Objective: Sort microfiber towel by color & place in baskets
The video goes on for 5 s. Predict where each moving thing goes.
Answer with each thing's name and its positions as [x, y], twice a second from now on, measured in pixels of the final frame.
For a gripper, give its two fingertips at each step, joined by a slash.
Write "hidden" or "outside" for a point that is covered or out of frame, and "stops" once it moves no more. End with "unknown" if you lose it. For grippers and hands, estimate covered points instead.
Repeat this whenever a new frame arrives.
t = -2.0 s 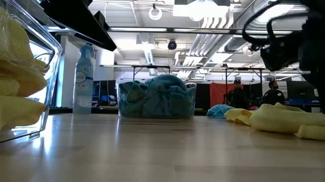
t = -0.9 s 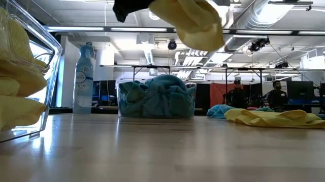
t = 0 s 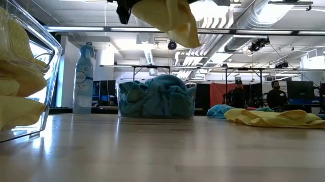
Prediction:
yellow microfiber towel: [169, 15] [126, 9] hidden hidden hidden [18, 13] [14, 20] [10, 25] hidden [3, 16] [3, 25]
clear basket of yellow towels: [22, 76] [22, 76] [22, 76] [20, 76] [18, 77] [16, 77] [16, 77] [16, 77] [15, 77] [12, 77] [9, 77]
robot's right gripper: outside/[182, 3] [217, 7]/[220, 10] [222, 52]/[226, 53] [218, 54]/[222, 55] [217, 55]/[221, 56] [215, 56]/[220, 57] [214, 60]/[218, 61] stops

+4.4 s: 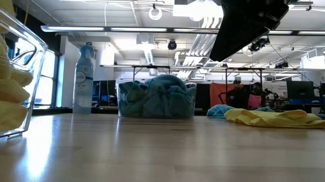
yellow microfiber towel: [3, 14] [3, 23] [3, 32] [3, 37] [2, 35] stops
blue microfiber towel: [239, 112] [239, 112] [239, 112] [239, 112] [239, 112] [239, 112] [239, 112] [238, 112] [237, 112] [239, 111] [240, 101]
robot's left gripper: outside outside outside outside [66, 23]/[45, 6] [119, 47]/[114, 38] [115, 43]/[111, 32] [106, 43]/[101, 32] stops
robot's right gripper: [214, 60]/[218, 60] [214, 60]/[218, 61] [214, 60]/[218, 61] [213, 60]/[218, 61] [216, 71]/[220, 70] [233, 99]/[237, 97] [233, 77]/[238, 77] [236, 87]/[241, 86] [240, 112]/[245, 111] [244, 122]/[247, 121] [243, 93]/[243, 93]

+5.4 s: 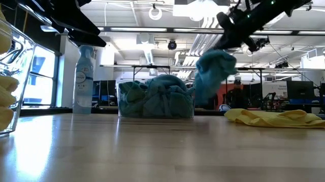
yellow microfiber towel: [274, 118] [274, 118] [274, 118] [274, 118] [274, 118] [274, 118] [274, 118] [274, 118] [234, 81] [193, 44] [178, 39]
blue microfiber towel: [213, 74] [187, 66] [175, 78] [174, 88] [174, 87] [174, 83] stops
robot's left gripper: [106, 44]/[101, 33] [107, 44]/[102, 34] [107, 44]/[102, 34] [107, 44]/[102, 34] [107, 44]/[102, 34] [107, 44]/[102, 34] [107, 44]/[102, 34] [109, 44]/[106, 36] [121, 36]/[121, 25] [145, 27]/[148, 14] [167, 24]/[172, 11]
robot's right gripper: [216, 52]/[216, 52] [186, 34]/[186, 34] [170, 77]/[170, 77] [169, 103]/[169, 103] [167, 86]/[172, 87] [184, 62]/[190, 64] [236, 89]/[243, 92] [269, 115]/[276, 115] [261, 108]/[262, 109] [206, 30]/[206, 30] [192, 33]/[192, 33]

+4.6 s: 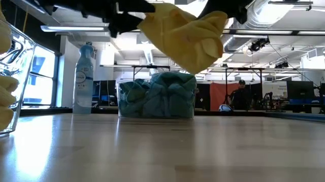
yellow microfiber towel: [185, 36] [176, 40] [167, 43] [161, 45] hidden hidden hidden hidden hidden hidden hidden
robot's left gripper: [151, 24]/[155, 10] [168, 26]/[173, 12] [170, 23]/[171, 20] outside outside outside outside outside outside outside outside
robot's right gripper: [198, 26]/[198, 26] [192, 33]/[192, 33] [192, 32]/[192, 32] [204, 48]/[209, 51] [228, 88]/[236, 90] [221, 85]/[229, 87] stops

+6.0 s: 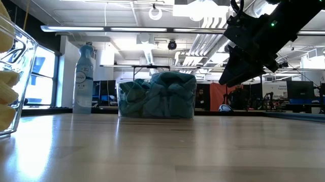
robot's left gripper: outside outside outside outside [57, 33]/[53, 26] [115, 58]/[115, 56] [102, 46]/[101, 42] [89, 41]/[87, 36] [88, 44]/[85, 40] stops
robot's right gripper: [220, 84]/[227, 86] [220, 84]/[227, 86] [220, 84]/[227, 86] [220, 84]/[227, 86] [220, 84]/[227, 86] [218, 85]/[225, 86] [218, 85]/[225, 87] [219, 85]/[225, 87] [219, 86]/[226, 87] [218, 88]/[224, 88] [212, 101]/[212, 101]

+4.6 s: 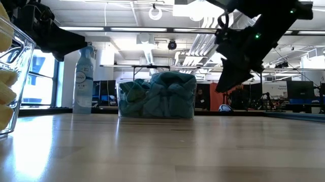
robot's right gripper: [218, 92]/[222, 92] [214, 95]/[214, 95] [231, 62]/[231, 62] [244, 38]/[244, 38] [253, 34]/[253, 34] [254, 47]/[254, 47] stops

